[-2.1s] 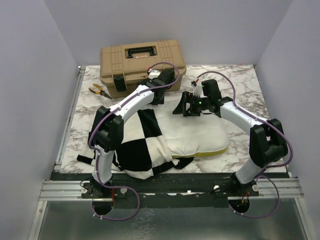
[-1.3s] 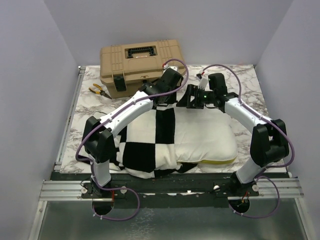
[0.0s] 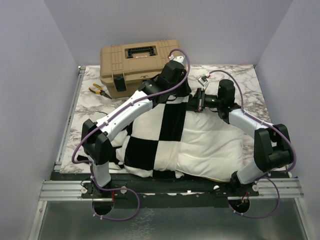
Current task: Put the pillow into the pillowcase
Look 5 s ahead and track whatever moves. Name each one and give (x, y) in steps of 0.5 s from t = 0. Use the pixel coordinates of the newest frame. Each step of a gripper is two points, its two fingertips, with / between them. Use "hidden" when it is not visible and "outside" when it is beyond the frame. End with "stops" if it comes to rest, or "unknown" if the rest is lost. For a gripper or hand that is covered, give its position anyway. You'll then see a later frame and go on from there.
white pillow with yellow edge: (187, 140) (187, 135) (188, 130) (189, 134) (191, 135) (191, 135) (191, 135) (191, 135) (191, 134) (190, 133) (186, 131)
black and white checkered pillowcase: (143, 138) (152, 129) (161, 119) (158, 122) (154, 125) (156, 124) (157, 123) (157, 124) (157, 123) (155, 122) (150, 122)
robot's left gripper: (191, 91)/(191, 91) (216, 98)/(216, 98) (227, 93)/(227, 93) (207, 106)/(207, 106) (196, 90)/(196, 90) (198, 89)/(198, 89) (182, 101)/(199, 101) (161, 148)/(179, 154) (170, 148)/(170, 148) (172, 141)/(172, 141) (167, 140)/(167, 140)
robot's right gripper: (180, 109)/(180, 109) (180, 98)/(180, 98) (183, 92)/(183, 92) (178, 103)/(184, 107) (190, 108)/(203, 109) (203, 112)/(220, 113) (201, 121)/(217, 123) (193, 133)/(206, 136) (193, 136)/(206, 137) (182, 152)/(192, 148) (182, 132)/(182, 132)

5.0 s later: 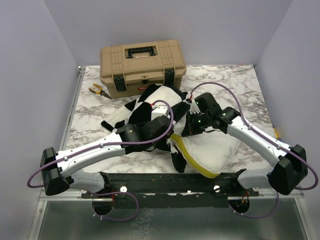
white pillow with yellow edge: (187, 131) (178, 127) (171, 129) (168, 134) (168, 135) (168, 135) (169, 136) (171, 133) (173, 128) (176, 131) (169, 123)
black and white checkered pillowcase: (150, 122) (144, 121) (138, 126) (134, 133) (134, 134) (134, 134) (135, 134) (145, 129) (157, 124) (157, 130) (147, 122)
robot's left gripper: (167, 140)/(167, 140) (186, 137)/(186, 137) (188, 149)/(193, 153) (161, 134)/(180, 142) (170, 100)/(186, 105) (166, 101)/(170, 102) (171, 97)/(171, 97) (186, 99)/(186, 99) (218, 96)/(218, 96) (202, 87)/(202, 87) (204, 76)/(204, 76)
robot's right gripper: (183, 134)/(183, 134) (171, 127)/(171, 127) (164, 128)/(165, 128) (185, 125)/(197, 124) (198, 117)/(211, 119) (198, 113)/(212, 115) (217, 120)/(231, 127) (205, 117)/(209, 121) (198, 105)/(199, 107) (200, 105)/(200, 105) (188, 104)/(188, 104)

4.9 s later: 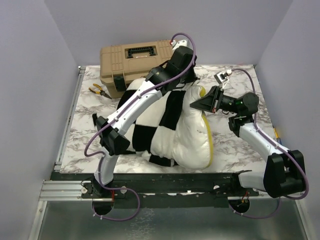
white pillow with yellow edge: (169, 123) (167, 124) (168, 124) (161, 124) (157, 130) (157, 130) (160, 132) (173, 140) (171, 140) (169, 139) (165, 135)
black and white checkered pillowcase: (147, 122) (145, 120) (146, 120) (136, 121) (137, 124) (134, 124) (137, 127) (150, 143) (148, 144) (147, 140) (144, 136)
robot's left gripper: (195, 75)/(195, 75) (207, 81)/(207, 81) (200, 81)/(200, 81) (259, 79)/(259, 79) (171, 100)/(190, 101) (166, 120)/(182, 126) (180, 121)/(180, 121) (196, 119)/(196, 119) (176, 120)/(176, 120) (188, 116)/(188, 116) (217, 116)/(217, 116)
robot's right gripper: (190, 105)/(190, 105) (186, 105)/(186, 105) (188, 107)/(188, 107) (185, 101)/(185, 101) (186, 114)/(186, 114) (185, 115)/(185, 115) (185, 112)/(185, 112) (184, 106)/(186, 107) (205, 118)/(221, 121) (201, 134)/(210, 143) (194, 129)/(194, 130)

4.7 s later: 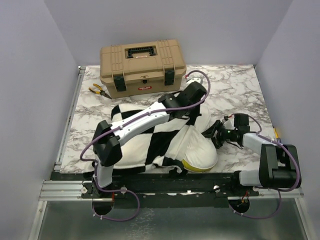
white pillow with yellow edge: (168, 138) (164, 133) (159, 127) (160, 127) (150, 120) (142, 115) (155, 109) (163, 108) (158, 109) (152, 109) (152, 111)
black and white checkered pillowcase: (147, 138) (142, 134) (137, 130) (138, 131) (134, 131) (129, 132) (148, 136) (160, 138) (156, 138) (152, 138) (153, 141)
robot's left gripper: (199, 112)/(199, 112) (216, 120)/(216, 120) (180, 124)/(197, 126) (191, 128)/(195, 128) (174, 106)/(174, 106) (153, 95)/(153, 95) (159, 82)/(159, 82) (159, 86)/(159, 86) (150, 88)/(150, 88) (141, 87)/(141, 87) (142, 89)/(142, 89)
robot's right gripper: (199, 136)/(202, 142) (190, 121)/(190, 122) (189, 119)/(189, 119) (187, 117)/(187, 118) (192, 91)/(201, 96) (184, 117)/(192, 125) (168, 122)/(171, 133) (176, 110)/(173, 118) (184, 105)/(184, 112) (190, 93)/(193, 101) (183, 99)/(187, 108)

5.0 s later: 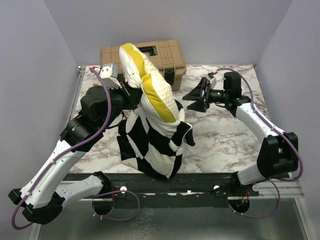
white pillow with yellow edge: (152, 111) (154, 110) (160, 108) (187, 94) (211, 100) (195, 134) (191, 137) (195, 134) (203, 126) (203, 119) (199, 114)
black and white checkered pillowcase: (153, 141) (153, 142) (157, 137) (188, 116) (223, 113) (216, 136) (213, 137) (213, 134) (214, 126) (210, 121) (205, 116)
robot's left gripper: (142, 89)/(142, 89) (147, 91)/(147, 91) (150, 89)/(150, 89) (184, 68)/(184, 68) (198, 92)/(198, 92) (147, 136)/(161, 133) (126, 148)/(140, 139) (143, 147)/(152, 142) (187, 121)/(187, 121) (195, 107)/(195, 107) (188, 109)/(188, 109)
robot's right gripper: (183, 99)/(187, 108) (174, 114)/(177, 125) (171, 91)/(171, 91) (198, 43)/(198, 43) (197, 47)/(197, 47) (177, 124)/(177, 124) (174, 116)/(174, 116) (173, 116)/(173, 116) (155, 108)/(155, 108) (151, 96)/(151, 96) (150, 88)/(150, 88)

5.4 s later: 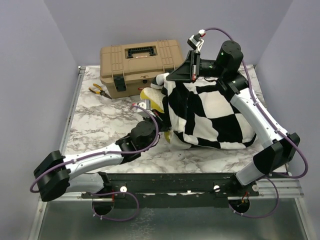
white pillow with yellow edge: (197, 115) (174, 103) (158, 84) (180, 121) (172, 127) (151, 127) (145, 127) stops
black and white checkered pillowcase: (207, 114) (187, 113) (161, 108) (175, 126) (168, 128) (147, 130) (142, 131) stops
robot's left gripper: (173, 113)/(173, 113) (153, 79)/(153, 79) (179, 47)/(179, 47) (216, 105)/(216, 105) (201, 127)/(201, 127) (164, 129)/(164, 129) (166, 129)/(166, 129) (164, 125)/(164, 125) (162, 124)/(162, 124) (160, 126)/(160, 126) (164, 128)/(164, 128)
robot's right gripper: (166, 79)/(166, 79) (163, 70)/(163, 70) (173, 73)/(173, 73) (214, 112)/(214, 112) (217, 120)/(217, 120) (200, 123)/(203, 125) (197, 124)/(201, 126) (177, 133)/(186, 135) (178, 129)/(180, 129) (190, 124)/(190, 124) (191, 119)/(191, 119)

